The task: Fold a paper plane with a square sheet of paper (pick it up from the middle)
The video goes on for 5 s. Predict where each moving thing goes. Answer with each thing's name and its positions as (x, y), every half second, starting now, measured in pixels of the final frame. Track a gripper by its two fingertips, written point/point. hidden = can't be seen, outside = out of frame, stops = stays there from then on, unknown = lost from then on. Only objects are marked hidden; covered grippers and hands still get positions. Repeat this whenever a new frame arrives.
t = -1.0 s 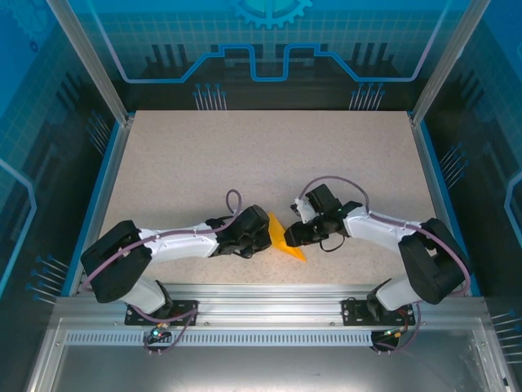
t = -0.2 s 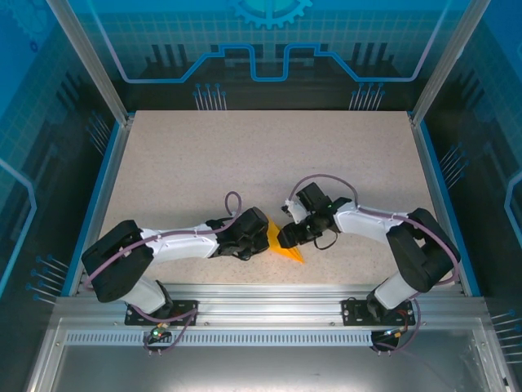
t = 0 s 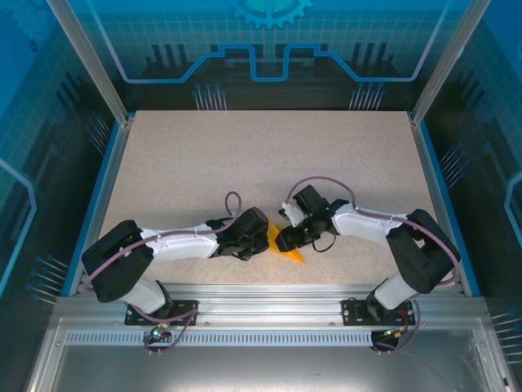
orange paper plane: (279, 239) (279, 239) (280, 237) (282, 232) (284, 226) (281, 220) (277, 214) stops
robot's left gripper: (264, 245)/(264, 245) (264, 245)/(264, 245) (264, 245)/(264, 245) (257, 245)/(265, 242) (224, 244)/(238, 236) (214, 248)/(228, 240) (210, 247)/(227, 239) (189, 233)/(217, 224) (158, 216)/(187, 206) (153, 196)/(183, 188) (160, 194)/(188, 188)
robot's right gripper: (278, 247)/(288, 243) (279, 252)/(289, 247) (285, 253)/(290, 250) (291, 249)/(292, 249) (291, 233)/(292, 233) (282, 228)/(285, 228) (281, 209)/(296, 208) (353, 197)/(384, 202) (353, 195)/(382, 197) (341, 185)/(368, 183) (341, 183)/(369, 181)

